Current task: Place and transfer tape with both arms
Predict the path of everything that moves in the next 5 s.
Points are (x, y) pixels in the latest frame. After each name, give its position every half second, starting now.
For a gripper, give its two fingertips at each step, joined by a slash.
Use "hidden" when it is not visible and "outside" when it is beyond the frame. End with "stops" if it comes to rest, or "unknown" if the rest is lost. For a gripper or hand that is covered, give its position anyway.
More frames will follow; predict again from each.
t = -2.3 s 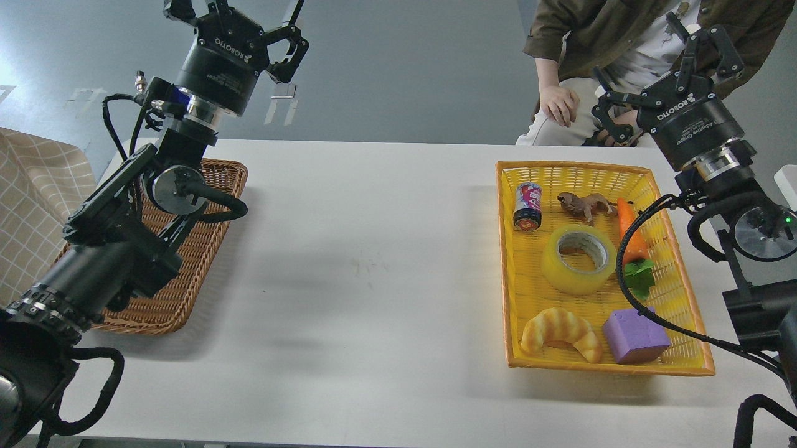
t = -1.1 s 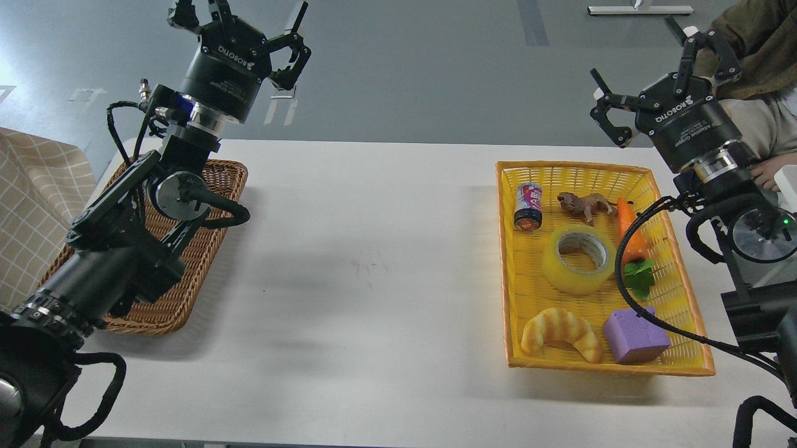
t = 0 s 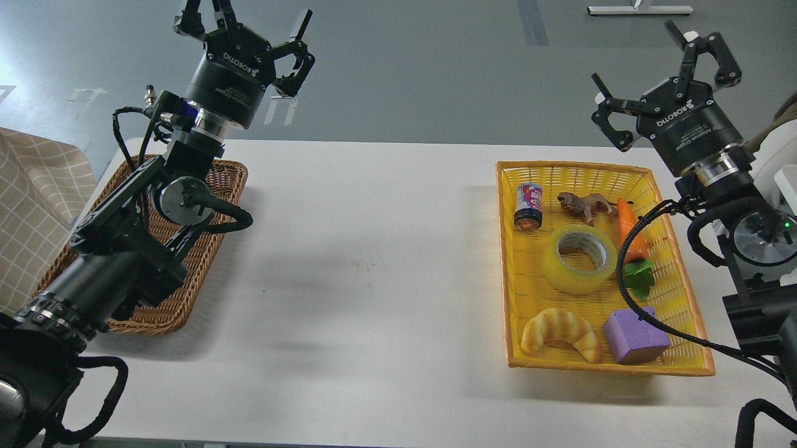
robot's right gripper: (666, 25)/(599, 73) (674, 23)/(606, 72) (689, 25)/(634, 86) (679, 82)/(677, 138) (679, 112)/(715, 143) (636, 150)/(679, 169) (619, 193)/(667, 196) (597, 223)/(639, 213) (589, 232)/(629, 223) (582, 240)/(616, 233) (587, 247)/(611, 241)

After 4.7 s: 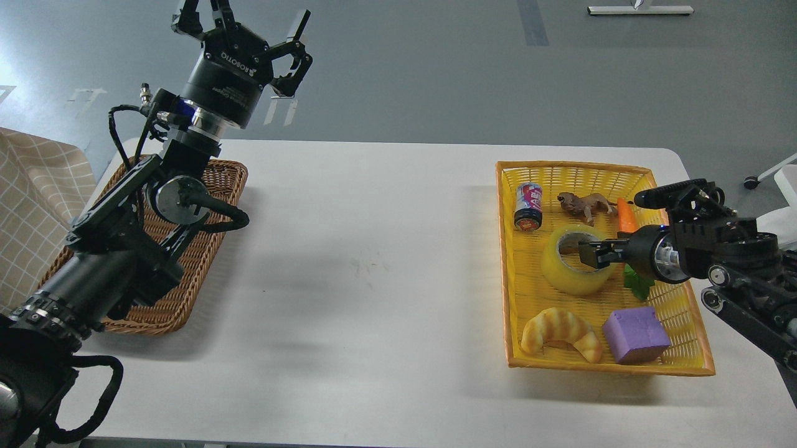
yellow tape roll: (579, 259) (579, 259) (579, 259) (569, 239) (524, 194) (453, 172) (400, 215) (391, 257) (396, 263) (399, 272) (401, 274)
robot's right gripper: (583, 246)/(613, 239) (590, 247)/(612, 242) (600, 246)/(601, 245) (591, 234)/(591, 234) (568, 167)/(568, 167) (474, 141)/(474, 141) (416, 197)/(416, 197) (410, 235)/(410, 235) (413, 244)/(413, 244) (416, 253)/(416, 253) (400, 264)/(438, 240)

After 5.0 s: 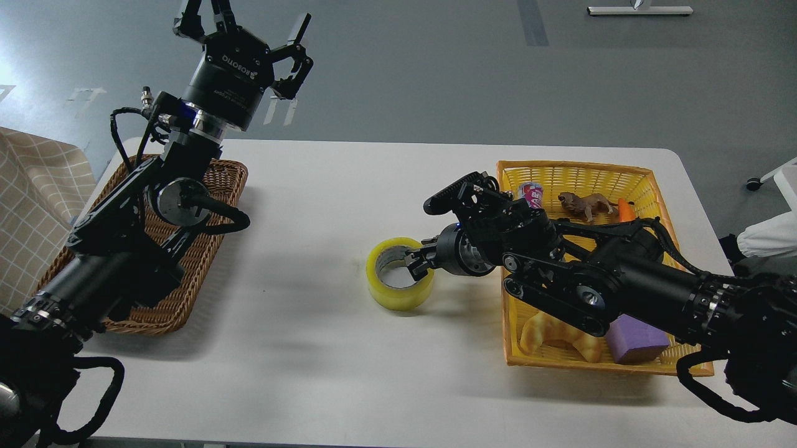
robot's left gripper: outside/(300, 12) outside/(296, 11) outside/(287, 12) outside/(287, 17) outside/(291, 24) (345, 61)/(332, 86) (371, 147)/(334, 138) (390, 201)/(353, 176) (406, 228)/(368, 202) (407, 247)/(369, 223) (398, 260)/(362, 236)
robot's right gripper: (400, 264)/(438, 240) (403, 216)/(445, 192) (449, 92)/(495, 89) outside outside (758, 29)/(674, 75) (764, 58)/(682, 99) (770, 61)/(687, 101) (764, 70)/(683, 109) (759, 83)/(681, 120) (759, 85)/(681, 122)

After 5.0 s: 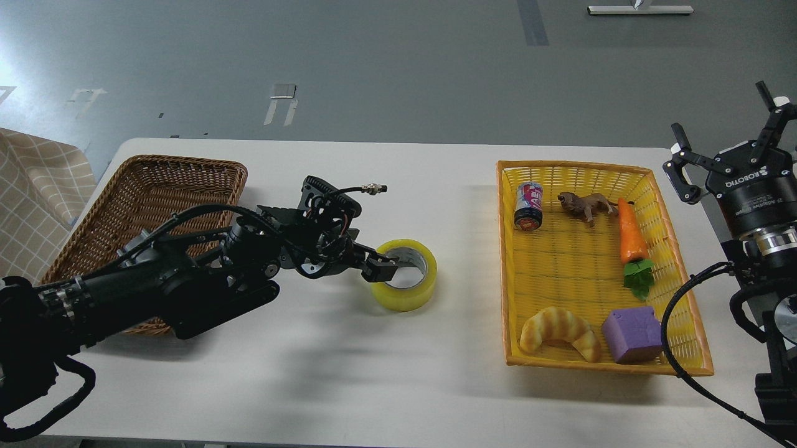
yellow tape roll: (403, 275) (399, 276) (401, 267) (366, 199) (278, 160) (204, 172) (154, 196) (135, 234) (140, 245) (145, 247) (148, 250)
robot's left gripper: (396, 260)/(360, 236) (386, 262)/(372, 252) (398, 254)/(398, 254) (357, 175)/(357, 175) (265, 140)/(265, 140) (189, 156)/(189, 156) (135, 182)/(135, 182) (113, 224)/(113, 224) (122, 235)/(122, 235) (138, 239)/(111, 232) (155, 208)/(116, 201)
robot's right gripper: (759, 85)/(681, 123) (758, 88)/(680, 125) (759, 89)/(681, 126) (758, 90)/(680, 127) (752, 93)/(675, 129) (745, 98)/(670, 133) (742, 100)/(667, 134) (741, 101)/(666, 135) stops

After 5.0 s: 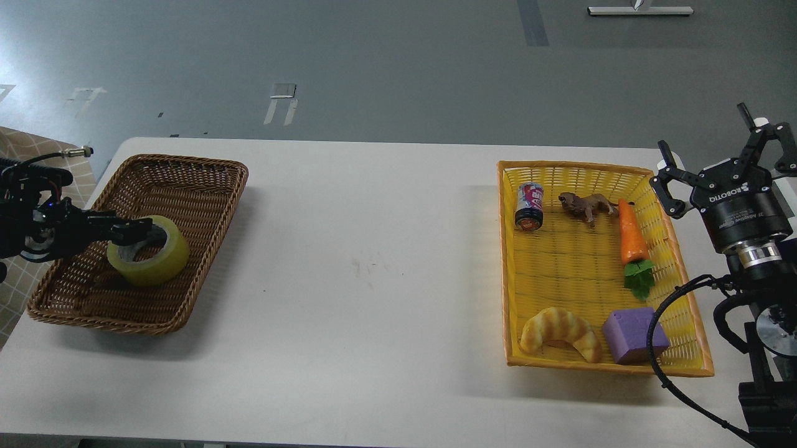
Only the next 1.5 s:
robot's left gripper: (154, 214)/(116, 206) outside/(144, 38) outside/(268, 0) outside
robot's right gripper: (740, 107)/(666, 140) (744, 95)/(669, 129) (784, 0)/(697, 50) outside/(648, 32)

